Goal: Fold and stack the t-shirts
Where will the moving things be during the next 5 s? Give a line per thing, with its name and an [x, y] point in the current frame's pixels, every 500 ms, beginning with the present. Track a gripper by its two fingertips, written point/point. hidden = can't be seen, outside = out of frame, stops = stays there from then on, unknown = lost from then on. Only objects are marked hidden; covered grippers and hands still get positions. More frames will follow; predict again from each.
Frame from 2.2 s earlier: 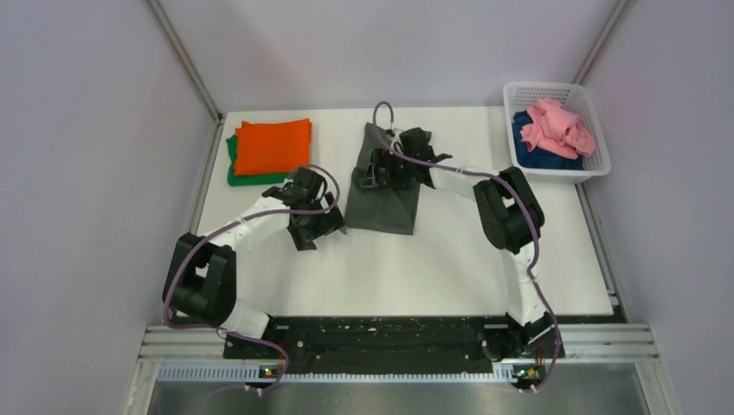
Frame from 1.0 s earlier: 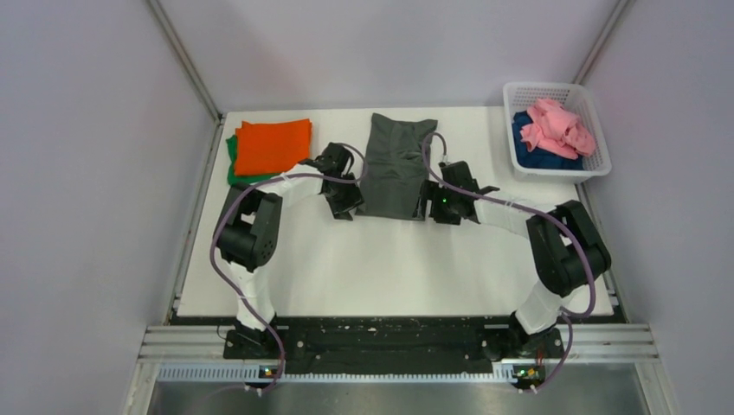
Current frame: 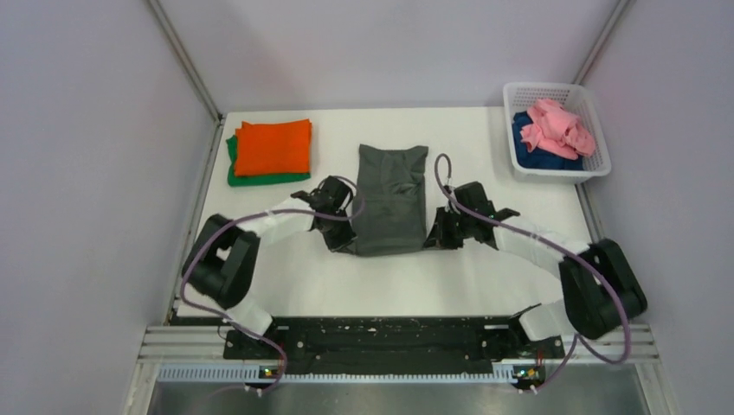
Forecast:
dark grey t-shirt: [391, 202] [396, 233] [399, 230] [402, 225] [404, 226] [404, 227] [404, 225] [402, 224] [401, 224] [402, 226] [373, 200]
robot's left gripper: [355, 250]/[355, 250] [351, 246]/[351, 246] [367, 199]/[367, 199] [370, 192]/[370, 192] [351, 196]/[373, 188] [377, 242]/[399, 237] [374, 253]/[395, 246] [364, 236]/[393, 230] [352, 207]/[381, 202] [373, 220]/[378, 220] [354, 192]/[354, 192]
robot's right gripper: [425, 246]/[425, 246] [427, 258]/[428, 258] [440, 221]/[440, 221] [439, 203]/[439, 203] [430, 188]/[453, 199] [395, 195]/[410, 205] [372, 181]/[388, 192] [381, 167]/[399, 175] [428, 192]/[455, 193] [452, 204]/[484, 204] [461, 204]/[495, 204]

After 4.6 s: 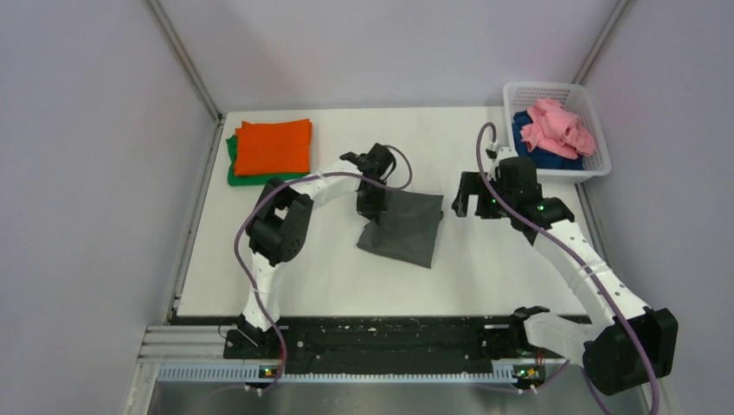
dark grey t-shirt: [403, 227] [366, 194] [320, 156] [302, 133] [285, 138] [272, 140] stops
robot's left gripper: [376, 222]/[376, 222] [343, 179]/[343, 179] [299, 133]/[299, 133] [287, 110]/[287, 110] [260, 117]/[260, 117] [233, 121]/[262, 119] [254, 131]/[283, 127] [294, 153]/[320, 146] [284, 153]/[312, 145] [259, 124]/[286, 115] [246, 130]/[272, 121]
robot's right gripper: [454, 204]/[487, 205] [462, 203]/[496, 204] [466, 202]/[500, 203] [469, 198]/[504, 200] [474, 198]/[510, 200] [476, 204]/[512, 206] [476, 203]/[511, 207] [475, 208]/[510, 212] [474, 208]/[509, 212] [471, 210]/[505, 214] [469, 212]/[503, 216]

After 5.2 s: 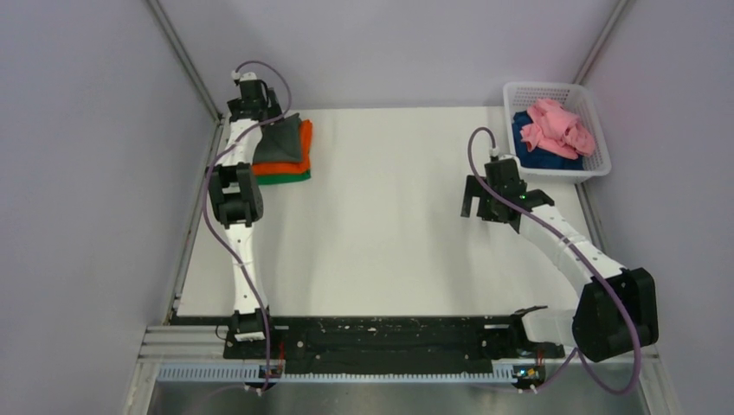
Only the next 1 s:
robot's left gripper: [249, 126]/[275, 117] [275, 94]/[305, 88] [289, 172]/[320, 161]
robot's right gripper: [468, 210]/[502, 215] [469, 200]/[504, 206] [482, 211]/[516, 221]

